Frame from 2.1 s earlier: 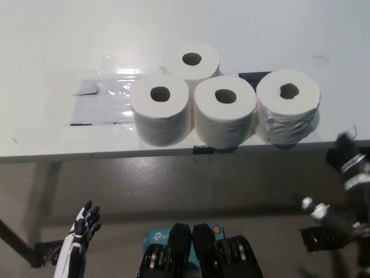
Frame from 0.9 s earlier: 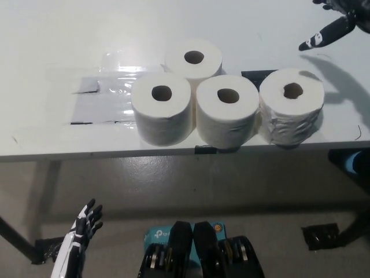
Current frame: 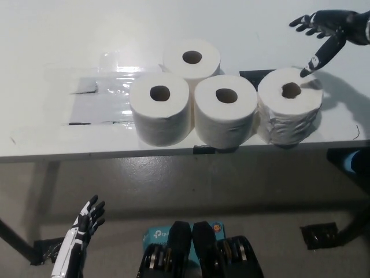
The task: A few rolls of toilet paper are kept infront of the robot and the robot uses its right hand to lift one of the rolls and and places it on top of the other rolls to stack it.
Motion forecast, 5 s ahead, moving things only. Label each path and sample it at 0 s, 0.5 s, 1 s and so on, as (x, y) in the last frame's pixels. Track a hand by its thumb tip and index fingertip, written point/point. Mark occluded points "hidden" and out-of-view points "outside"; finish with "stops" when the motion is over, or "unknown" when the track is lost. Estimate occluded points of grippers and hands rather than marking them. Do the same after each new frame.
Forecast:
wrinkled white toilet paper roll: (289, 106) (289, 106) (289, 106) (289, 106) (290, 108) (294, 104) (309, 101) (324, 95) (326, 69) (330, 29) (310, 12)
right robot hand: (301, 75)/(290, 25) (298, 86)/(279, 42) (297, 93)/(283, 48) (292, 95)/(277, 55) (286, 98)/(269, 68) (292, 93)/(279, 63) (317, 89)/(314, 61) (343, 91)/(348, 67) (345, 81)/(353, 55) (349, 47)/(360, 15) (332, 24)/(335, 3)

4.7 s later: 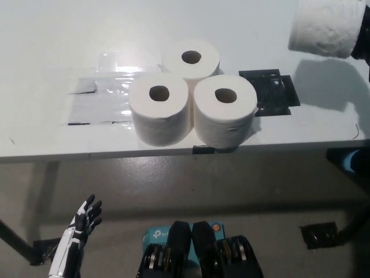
wrinkled white toilet paper roll: (328, 23) (299, 6) (267, 23) (239, 32) (222, 35) (216, 38) (213, 41) (212, 46) (214, 51) (216, 53) (211, 54)
left robot hand: (83, 214)/(94, 195) (83, 214)/(94, 195) (83, 213)/(94, 194) (84, 213)/(94, 194) (85, 211)/(95, 192) (85, 210)/(95, 190) (85, 209)/(95, 188) (84, 208)/(95, 187) stops
right robot hand: (347, 38)/(358, 6) (321, 15)/(319, 0) (286, 16)/(277, 0) (258, 24)/(246, 0) (240, 26)/(228, 0) (231, 30)/(220, 0) (226, 34)/(216, 0) (222, 38)/(214, 2) (221, 43)/(214, 6) (221, 43)/(214, 8) (215, 44)/(205, 8)

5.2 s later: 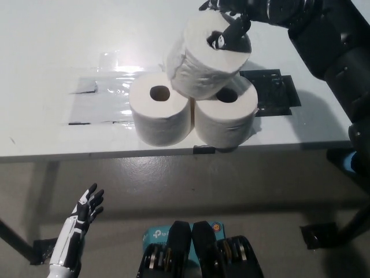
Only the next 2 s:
wrinkled white toilet paper roll: (209, 54) (204, 56) (193, 57) stops
left robot hand: (86, 204)/(96, 184) (86, 204)/(96, 184) (88, 205)/(97, 184) (89, 204)/(99, 184) (91, 199)/(100, 181)
right robot hand: (212, 45)/(199, 9) (210, 46)/(196, 7) (198, 16)/(190, 0) outside (274, 70)/(277, 0)

